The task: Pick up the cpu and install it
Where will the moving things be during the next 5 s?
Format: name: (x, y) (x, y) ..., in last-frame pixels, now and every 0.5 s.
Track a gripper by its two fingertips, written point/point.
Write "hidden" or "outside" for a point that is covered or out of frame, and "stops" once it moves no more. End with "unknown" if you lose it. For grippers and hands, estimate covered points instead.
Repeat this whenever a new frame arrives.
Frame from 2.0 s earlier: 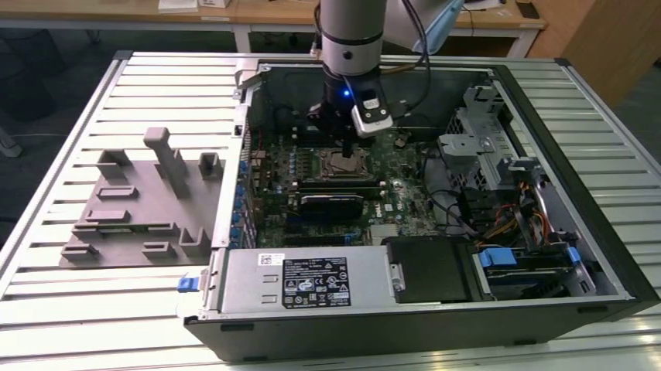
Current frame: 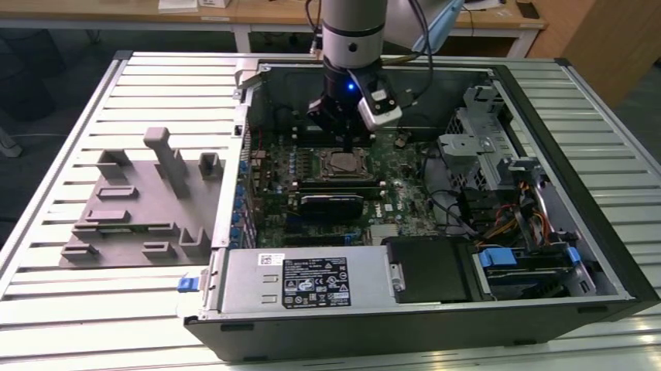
gripper: (348, 150)/(348, 150) (348, 149)/(348, 149) (348, 149)/(348, 149) (348, 151)/(348, 151) (348, 155)/(348, 155) (347, 158)/(347, 158) (347, 161)/(346, 161) (346, 165)/(346, 165) (346, 168)/(345, 168) (342, 170)/(341, 170) (336, 172)/(336, 172)

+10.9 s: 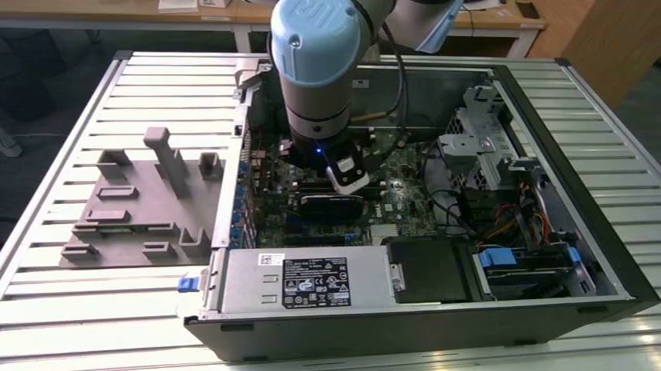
gripper: (322, 174)/(322, 174) (322, 167)/(322, 167) (323, 158)/(322, 158) (324, 152)/(324, 152) (328, 153)/(327, 153) (330, 156)/(330, 156) (333, 157)/(333, 157) (335, 161)/(335, 161) (338, 164)/(337, 164) (337, 167)/(336, 167) (335, 169)/(334, 169)

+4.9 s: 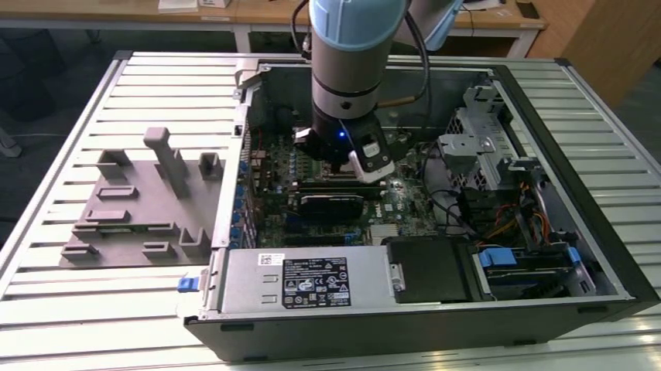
gripper: (335, 169)/(335, 169) (331, 171)/(331, 171) (330, 172)/(329, 172) (328, 172)/(328, 172) (327, 174)/(327, 174) stops

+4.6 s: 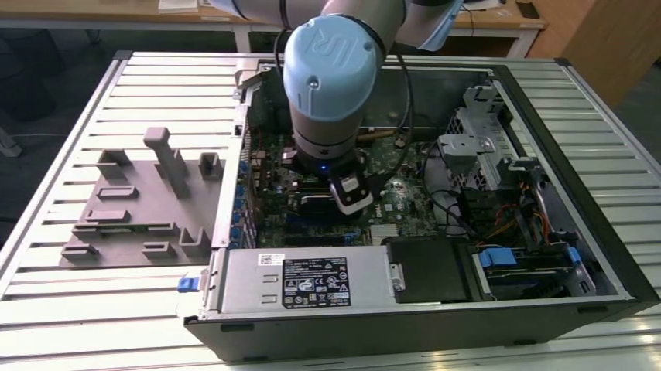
gripper: (323, 178)/(323, 178) (323, 177)/(323, 177) (322, 176)/(322, 176) (321, 175)/(320, 175) (319, 175)/(319, 175) (319, 174)/(318, 174) (319, 168)/(319, 168) (320, 165)/(319, 165) (323, 168)/(323, 168) (328, 168)/(328, 168) (332, 166)/(331, 166)

